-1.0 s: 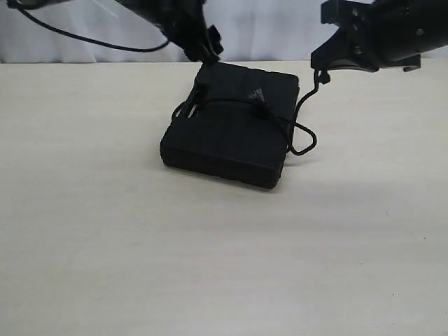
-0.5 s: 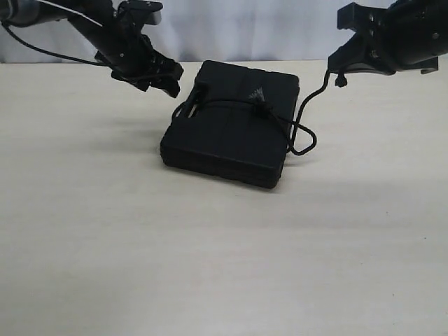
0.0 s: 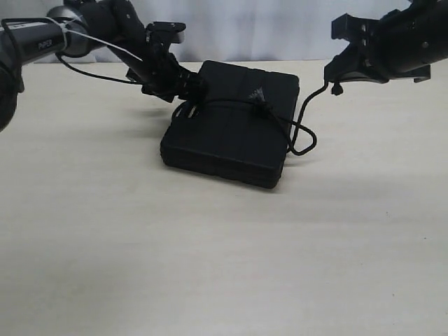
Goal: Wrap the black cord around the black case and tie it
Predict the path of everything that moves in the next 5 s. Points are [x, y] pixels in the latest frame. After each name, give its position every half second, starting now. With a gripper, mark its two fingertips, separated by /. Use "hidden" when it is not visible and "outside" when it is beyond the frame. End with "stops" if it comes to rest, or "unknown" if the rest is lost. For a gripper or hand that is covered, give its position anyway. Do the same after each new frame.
black plastic case: [230, 125] [227, 125] [188, 130] [159, 134] [144, 133] [133, 131] [117, 132] [123, 132] [158, 135] [195, 143] [203, 144]
black cord: [272, 116] [270, 116] [268, 125] [265, 127] [260, 131] [254, 139] [246, 142] [249, 141] [268, 141] [289, 148] [293, 149]
robot's left gripper: [175, 99]/[202, 104] [185, 105]/[192, 105] [136, 111]/[143, 111] [118, 105]/[125, 106] [92, 101]/[100, 101] [90, 101]/[98, 102] [78, 119]/[85, 119] [75, 116]/[83, 115] [134, 119]/[142, 119] [148, 102]/[169, 102] [70, 121]/[70, 121]
robot's right gripper: [325, 75]/[327, 76] [325, 75]/[327, 77] [397, 60]/[400, 61] outside outside outside outside outside [441, 149]/outside [411, 151]/[443, 143] outside

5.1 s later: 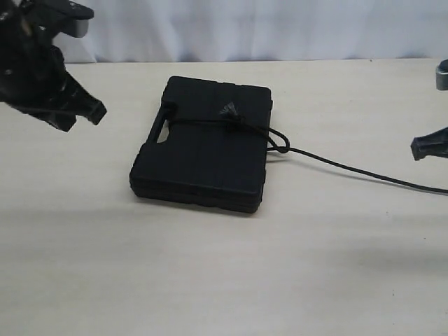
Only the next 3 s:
robot's left gripper: [65, 124]/[65, 124] outside outside outside outside stops

